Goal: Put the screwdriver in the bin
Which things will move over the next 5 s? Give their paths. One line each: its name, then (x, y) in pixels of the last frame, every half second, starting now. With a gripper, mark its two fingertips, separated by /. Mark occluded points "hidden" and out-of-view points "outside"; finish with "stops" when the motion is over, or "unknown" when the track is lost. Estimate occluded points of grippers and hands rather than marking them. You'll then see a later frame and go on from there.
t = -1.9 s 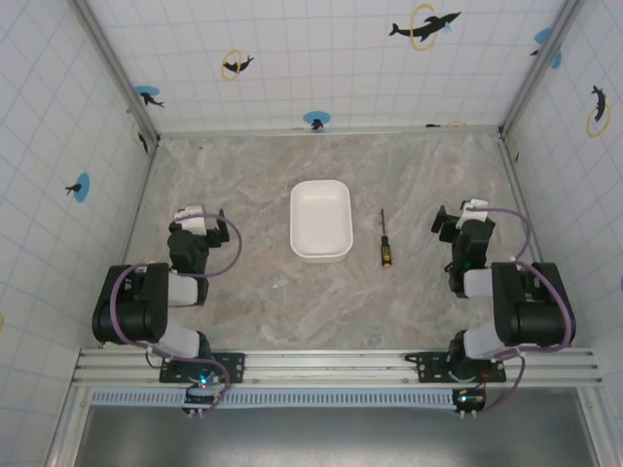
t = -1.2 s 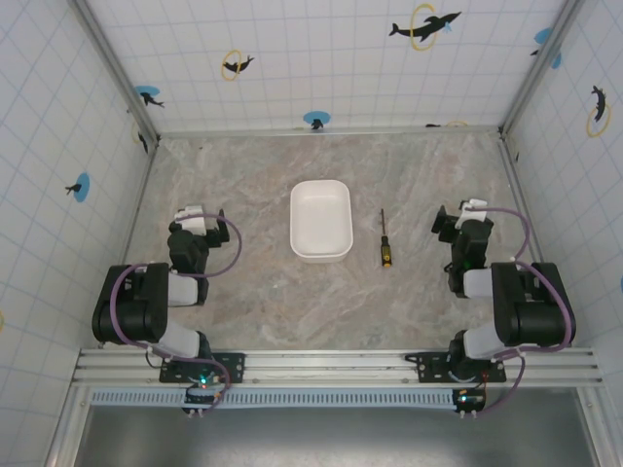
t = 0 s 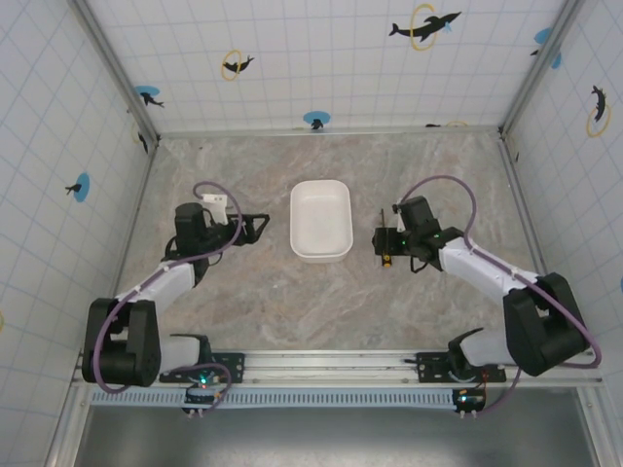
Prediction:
black and yellow screwdriver: (385, 240) (385, 240) (385, 240) (385, 240) (388, 199) (347, 169) hidden (322, 218) (322, 221) (322, 226) (322, 228)
robot's right gripper: (374, 240)/(403, 240) (374, 257)/(398, 257) (375, 256)/(393, 255) (380, 254)/(389, 253) (384, 215)/(392, 216) (344, 179)/(354, 180) (314, 215)/(324, 215) (319, 235)/(328, 235) (321, 238)/(329, 238) stops

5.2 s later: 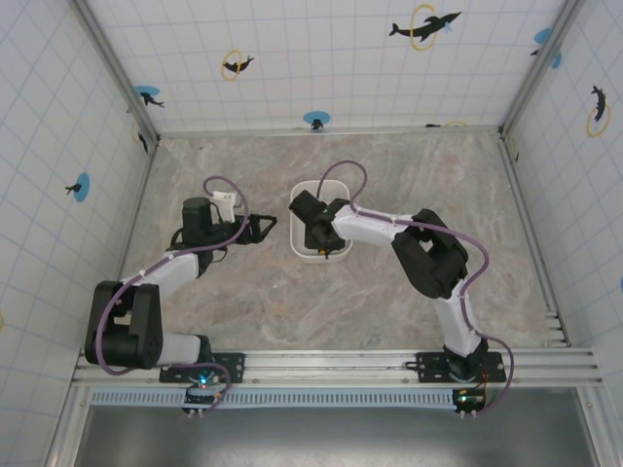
robot's left gripper: (255, 220)/(275, 220) (255, 220)/(275, 220) (247, 213)/(270, 214) (207, 192)/(240, 194) (189, 206)/(225, 206) (179, 211)/(214, 209) (185, 218)/(218, 216) (188, 212)/(221, 210) stops
robot's right gripper: (316, 240)/(331, 241) (310, 233)/(334, 234) (311, 208)/(340, 202) (424, 199)/(455, 198) (449, 206)/(478, 212) stops

